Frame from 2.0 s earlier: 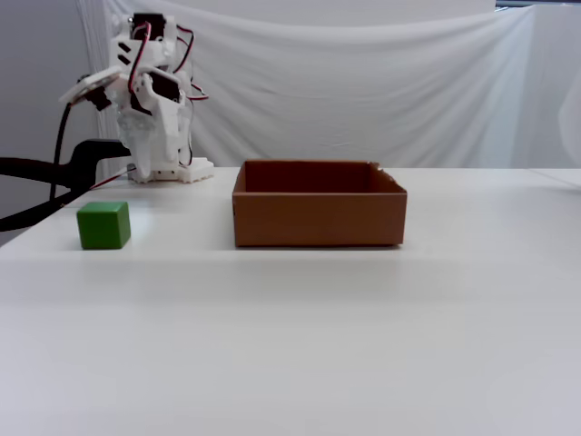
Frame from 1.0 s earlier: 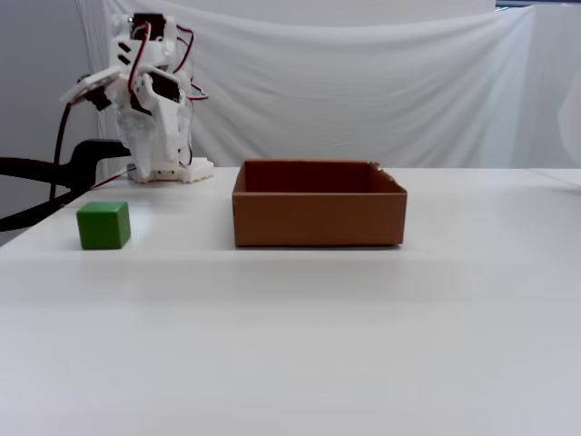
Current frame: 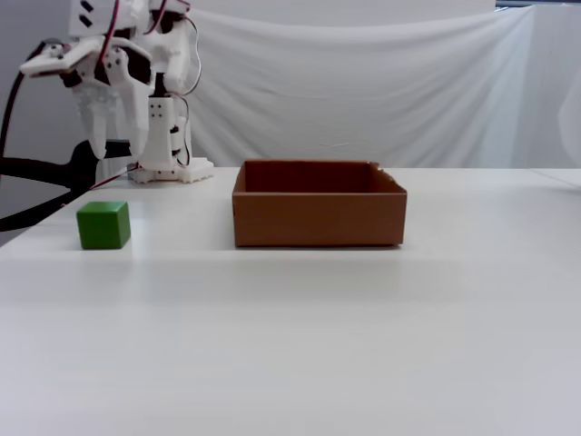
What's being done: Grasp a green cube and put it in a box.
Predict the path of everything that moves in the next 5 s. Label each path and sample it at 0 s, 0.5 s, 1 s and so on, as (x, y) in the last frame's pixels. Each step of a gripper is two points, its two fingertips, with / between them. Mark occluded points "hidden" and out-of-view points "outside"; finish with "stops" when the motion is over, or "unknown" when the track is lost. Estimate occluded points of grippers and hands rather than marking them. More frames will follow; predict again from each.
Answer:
white robot gripper: (100, 158)/(136, 157) (90, 173)/(134, 176) (87, 181)/(143, 183) (80, 185)/(142, 186) (78, 201)/(140, 201) (81, 210)/(147, 211) (78, 217)/(144, 219) (78, 223)/(139, 226) (78, 230)/(134, 233) (77, 231)/(129, 234) (77, 230)/(127, 234)

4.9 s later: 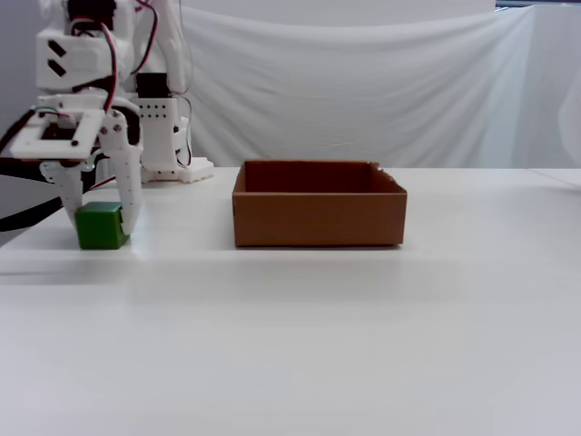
green cube: (102, 225) (131, 212) (191, 189) (251, 167) (297, 164) (312, 196) (315, 201) stops
white robot gripper: (77, 231)/(127, 234) (107, 218)/(155, 221) (169, 195)/(214, 197) (230, 173)/(273, 173) (275, 169)/(317, 170) (290, 202)/(332, 202) (294, 198)/(337, 198) (202, 116)/(247, 107) (159, 111)/(199, 99) (146, 151)/(180, 138) (137, 180)/(165, 166)

